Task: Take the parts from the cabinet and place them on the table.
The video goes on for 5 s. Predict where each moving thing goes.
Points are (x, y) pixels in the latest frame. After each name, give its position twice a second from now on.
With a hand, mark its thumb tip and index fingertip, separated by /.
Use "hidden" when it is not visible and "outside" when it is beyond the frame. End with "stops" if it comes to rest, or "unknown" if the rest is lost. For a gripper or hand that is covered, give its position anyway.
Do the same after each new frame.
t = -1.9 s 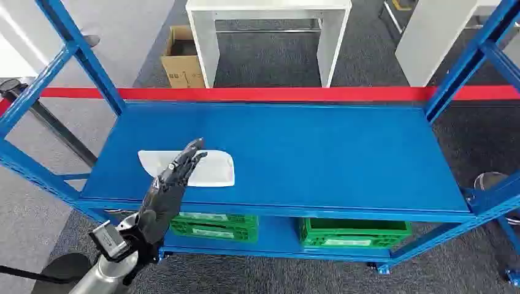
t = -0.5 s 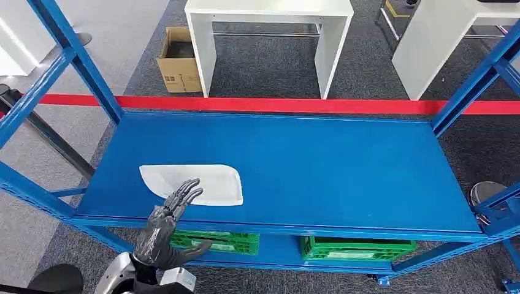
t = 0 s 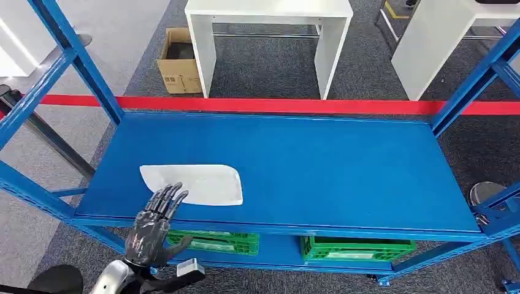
white plastic cover part: (193, 184) (193, 184) (193, 184) (193, 184) (193, 184) (197, 183) (199, 183) (192, 168) (187, 156) (185, 149) (187, 141)
left robot hand: (190, 237)/(188, 192) (175, 211)/(174, 170) (174, 209)/(172, 167) (177, 207)/(176, 166) (179, 202)/(181, 160) (181, 194)/(183, 153) (180, 189)/(183, 152) (179, 179)/(181, 162) (177, 172)/(179, 164) (175, 168)/(176, 158) (177, 169)/(174, 156)

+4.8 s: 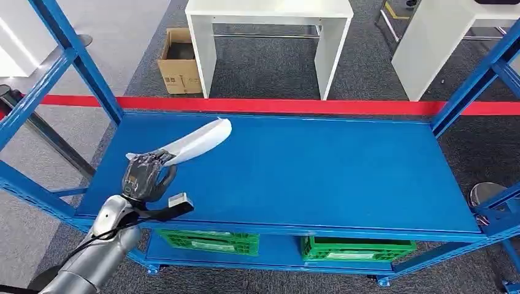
white plastic cover part: (184, 145) (191, 136) (198, 141) (205, 148) (212, 155) (212, 136) (213, 117) (250, 157) (251, 154) (253, 162) (255, 171)
left robot hand: (174, 165)/(175, 155) (182, 175)/(174, 158) (189, 184)/(178, 164) (195, 193)/(183, 170) (201, 201)/(188, 177) (201, 185)/(187, 160) (200, 168)/(185, 143) (221, 199)/(206, 170) (222, 198)/(207, 168) (225, 205)/(209, 173) (227, 211)/(211, 178)

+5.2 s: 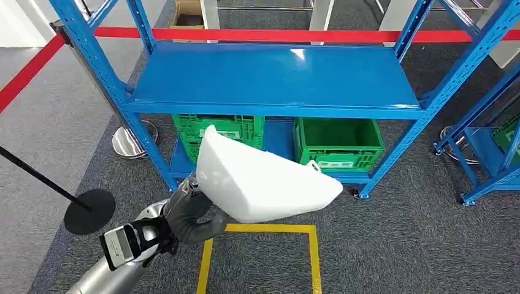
white plastic cover part: (260, 177) (276, 193) (292, 192) (310, 208) (327, 223) (323, 222) (318, 222) (315, 223) (312, 226) (310, 228) (312, 220)
left robot hand: (226, 214)/(212, 182) (235, 224)/(226, 186) (245, 222)/(236, 184) (257, 229)/(251, 190) (269, 236)/(266, 196) (266, 239)/(263, 199) (264, 241)/(260, 202) (262, 243)/(258, 204) (260, 244)/(256, 205) (258, 246)/(255, 207) (260, 242)/(256, 202)

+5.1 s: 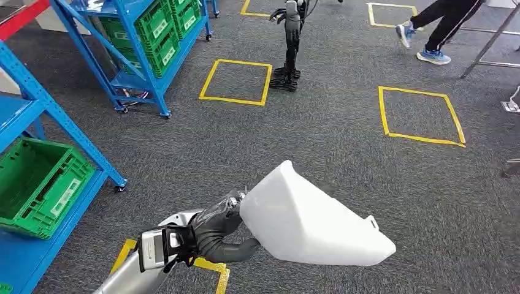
white plastic cover part: (312, 218) (309, 214) (302, 207) (307, 216) (314, 223) (316, 228) (319, 231) (326, 237) (331, 241) stops
left robot hand: (260, 241)/(256, 201) (258, 238)/(253, 198) (254, 234)/(249, 197) (258, 240)/(252, 201) (262, 246)/(258, 205) (263, 249)/(260, 207) (264, 250)/(262, 208) (267, 254)/(265, 210) (272, 257)/(268, 212) stops

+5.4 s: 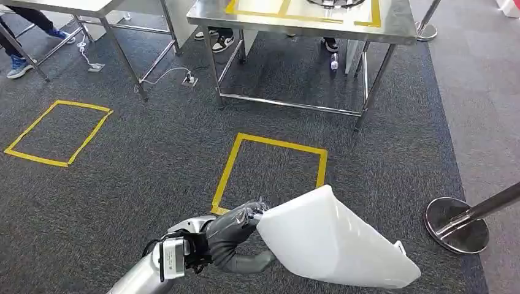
white plastic cover part: (331, 240) (331, 241) (335, 243) (335, 243) (339, 246) (342, 245) (344, 246) (345, 251) (342, 250) (339, 252) (349, 257)
left robot hand: (274, 255)/(270, 212) (274, 255)/(270, 212) (277, 256)/(273, 213) (276, 255)/(273, 212) (279, 257)/(275, 213) (281, 255)/(278, 212) (283, 256)/(279, 212) (284, 260)/(281, 216) (279, 259)/(277, 214) (276, 259)/(275, 214) (283, 261)/(282, 216)

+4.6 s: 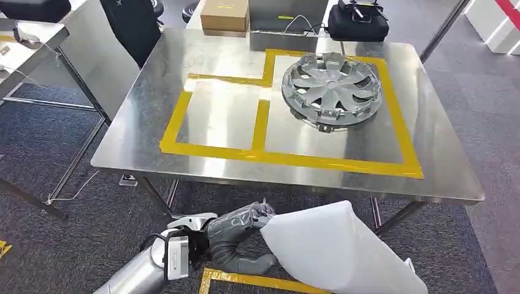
white plastic cover part: (339, 253) (351, 258) (344, 250) (325, 212) (236, 141) (165, 137) (147, 149) (139, 156) (133, 162) (132, 172) (140, 171)
left robot hand: (275, 259)/(275, 214) (284, 262)/(284, 217) (281, 256)/(280, 216) (273, 223)/(274, 196) (218, 158)/(219, 146) (159, 155)/(158, 143) (144, 165)/(143, 154) (137, 177)/(136, 168) (132, 185)/(131, 176) (130, 195)/(130, 186) (137, 194)/(139, 185)

